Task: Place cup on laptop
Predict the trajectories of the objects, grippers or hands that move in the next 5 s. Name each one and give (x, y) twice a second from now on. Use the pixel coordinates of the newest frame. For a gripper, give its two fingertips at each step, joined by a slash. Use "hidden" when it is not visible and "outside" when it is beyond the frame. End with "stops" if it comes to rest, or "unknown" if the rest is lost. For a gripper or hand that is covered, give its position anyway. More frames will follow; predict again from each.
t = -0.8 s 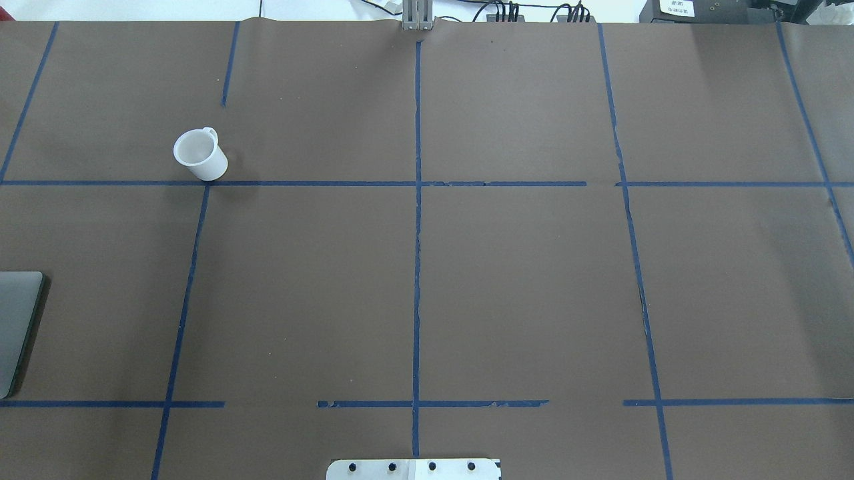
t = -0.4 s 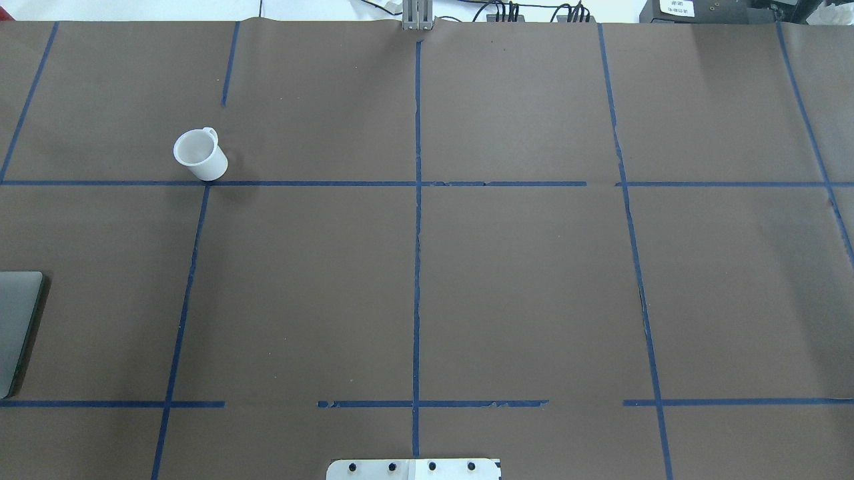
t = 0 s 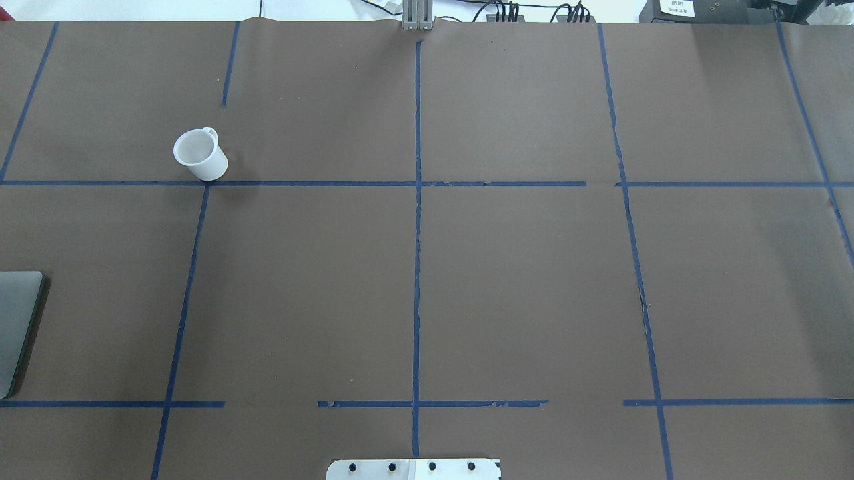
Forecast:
white cup: (200, 153) (200, 153) (200, 153) (200, 153) (197, 154) (144, 166) (91, 177) (38, 189) hidden hidden hidden
black gripper: outside outside outside outside (227, 120)/(180, 120) (173, 136)/(136, 135) (118, 152)/(93, 151) (63, 168)/(49, 166) outside outside outside

